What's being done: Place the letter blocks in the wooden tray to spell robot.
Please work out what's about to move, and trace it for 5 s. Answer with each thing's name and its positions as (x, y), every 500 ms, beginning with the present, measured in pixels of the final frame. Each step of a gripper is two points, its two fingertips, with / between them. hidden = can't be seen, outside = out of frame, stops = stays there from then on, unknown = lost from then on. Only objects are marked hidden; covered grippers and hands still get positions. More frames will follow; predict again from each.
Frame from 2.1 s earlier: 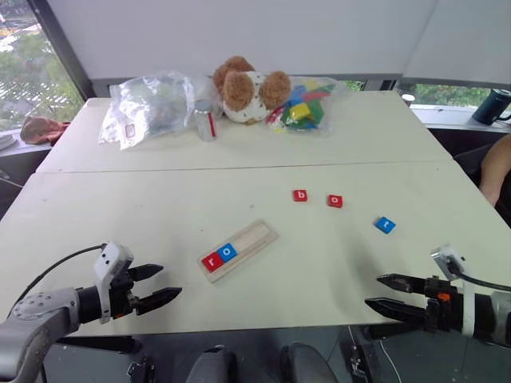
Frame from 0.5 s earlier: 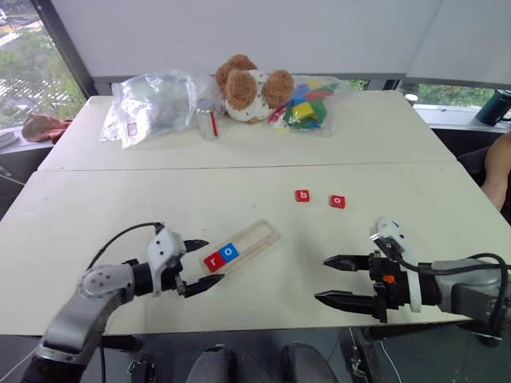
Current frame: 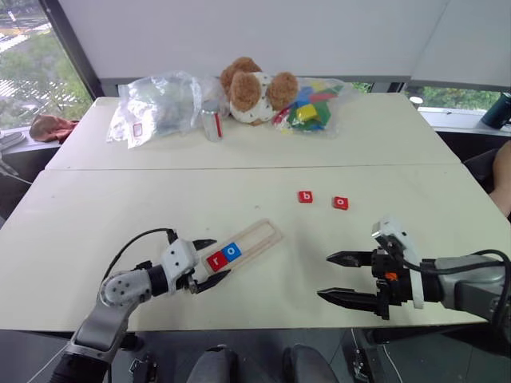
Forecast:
wooden tray: (243, 250) (241, 251) (243, 251) (249, 248) (264, 241) (277, 246) (273, 245) stops
red letter r block: (217, 261) (216, 262) (217, 262) (221, 255) (233, 239) (247, 242) (243, 242) stops
blue letter o block: (232, 252) (230, 252) (231, 252) (236, 248) (250, 238) (263, 242) (259, 242) stops
red letter b block: (305, 196) (303, 196) (304, 196) (305, 197) (305, 195) (306, 195) (300, 194) (297, 192) (302, 186) (330, 202) (355, 242)
left gripper: (217, 241)/(232, 270) (212, 243)/(228, 273) (209, 249)/(224, 281) (218, 244)/(227, 273) (234, 227)/(233, 256) (247, 230)/(245, 260) (218, 203)/(221, 233) (185, 178)/(198, 205) (197, 205)/(210, 235) (220, 213)/(228, 246) (229, 214)/(235, 248)
right gripper: (326, 259)/(316, 293) (328, 257)/(319, 290) (328, 257)/(318, 290) (330, 257)/(319, 289) (340, 244)/(326, 272) (341, 230)/(323, 256) (325, 197)/(301, 216) (306, 183)/(282, 193) (308, 180)/(293, 185) (336, 195)/(323, 202) (372, 222)/(353, 226)

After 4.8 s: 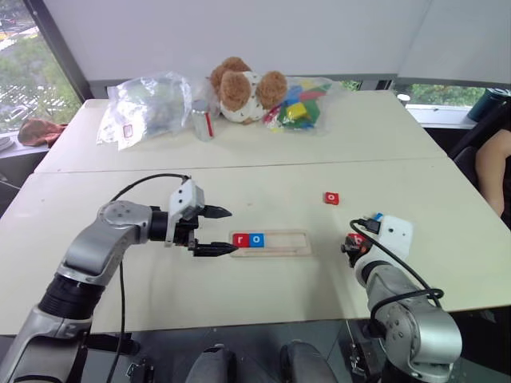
red letter b block: (355, 240) (354, 245) (353, 246) (352, 247) (307, 228) (287, 237) (280, 240) (273, 238) (271, 234) stops
left gripper: (232, 214)/(239, 247) (225, 215)/(230, 248) (217, 220)/(222, 255) (209, 226)/(215, 262) (203, 227)/(209, 261) (202, 232)/(209, 267) (204, 231)/(212, 265) (206, 229)/(215, 263) (205, 227)/(215, 260) (206, 224)/(216, 256) (209, 212)/(217, 245)
right gripper: (360, 236)/(347, 240) (390, 199)/(362, 205) (374, 218)/(357, 228) (359, 236)/(352, 251) (311, 220)/(308, 237) (289, 227)/(289, 246) (281, 230)/(281, 248) (273, 228)/(275, 248) (270, 225)/(272, 254) (268, 216)/(269, 250) (317, 195)/(298, 218)

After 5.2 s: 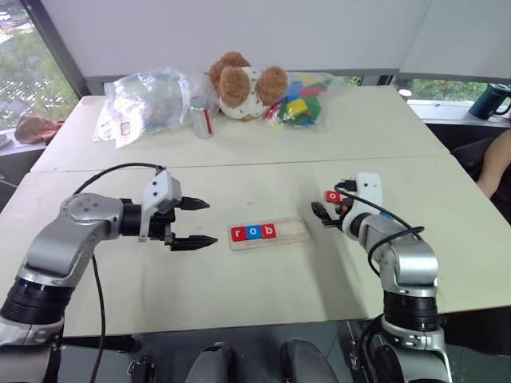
red letter o block: (332, 196) (336, 203) (347, 222) (361, 247) (365, 251) (364, 250) (351, 243) (295, 220) (288, 227) (284, 229) (283, 230)
left gripper: (210, 206)/(218, 239) (213, 211)/(221, 244) (216, 214)/(223, 248) (225, 222)/(230, 256) (223, 229)/(224, 265) (220, 233)/(220, 271) (216, 229)/(218, 266) (209, 221)/(214, 256) stops
right gripper: (342, 185)/(312, 203) (342, 193)/(321, 204) (353, 214)/(337, 220) (369, 233)/(350, 237) (370, 214)/(356, 243) (364, 236)/(357, 261) (349, 234)/(344, 250) (292, 211)/(292, 228) (285, 218)/(287, 235) (279, 217)/(281, 238) (273, 212)/(277, 241)

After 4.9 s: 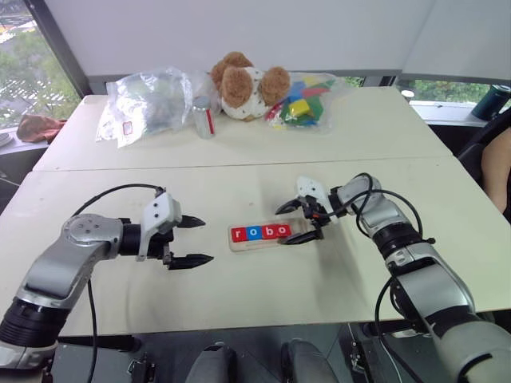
left gripper: (206, 223)/(214, 258) (208, 222)/(216, 256) (207, 220)/(216, 255) (216, 213)/(223, 248) (224, 213)/(229, 249) (217, 221)/(219, 256) (211, 224)/(213, 259) (210, 223)/(214, 259) (224, 212)/(228, 248) (242, 200)/(245, 238) (238, 205)/(242, 241)
right gripper: (275, 213)/(279, 243) (267, 206)/(270, 237) (267, 207)/(268, 239) (315, 175)/(298, 197) (363, 179)/(332, 193) (303, 193)/(289, 223) (285, 203)/(281, 236) (282, 207)/(283, 240) (331, 199)/(317, 223) (388, 203)/(362, 210) (374, 201)/(350, 210)

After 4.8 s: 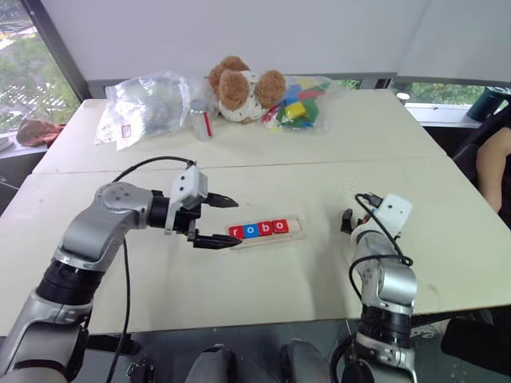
blue letter t block: (378, 218) (369, 216) (359, 223) (353, 238) (354, 235) (352, 233) (345, 231) (324, 225) (303, 219) (298, 222) (295, 223)
left gripper: (239, 205)/(243, 241) (236, 206)/(241, 242) (234, 207)/(239, 243) (233, 209)/(238, 245) (224, 212)/(228, 247) (217, 215)/(219, 250) (213, 218)/(216, 253) (212, 217)/(216, 253) (210, 216)/(215, 252) (212, 217)/(217, 253) (213, 217)/(220, 252)
right gripper: (375, 199)/(349, 209) (372, 204)/(351, 211) (366, 216)/(348, 219) (360, 230)/(335, 232) (359, 215)/(334, 230) (358, 212)/(352, 242) (343, 215)/(348, 247) (323, 212)/(326, 237) (303, 210)/(305, 228) (297, 213)/(300, 230) (293, 214)/(297, 231)

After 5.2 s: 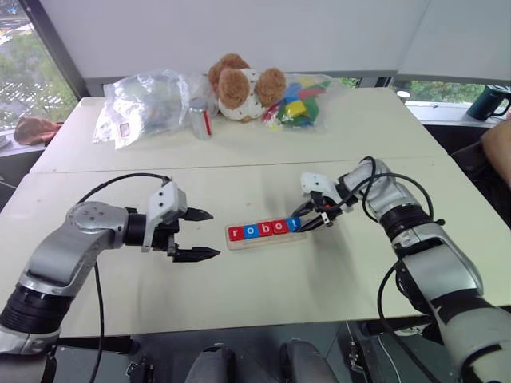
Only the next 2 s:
right gripper: (291, 215)/(295, 231) (290, 215)/(294, 232) (283, 211)/(289, 235) (286, 205)/(296, 229) (286, 203)/(295, 227)

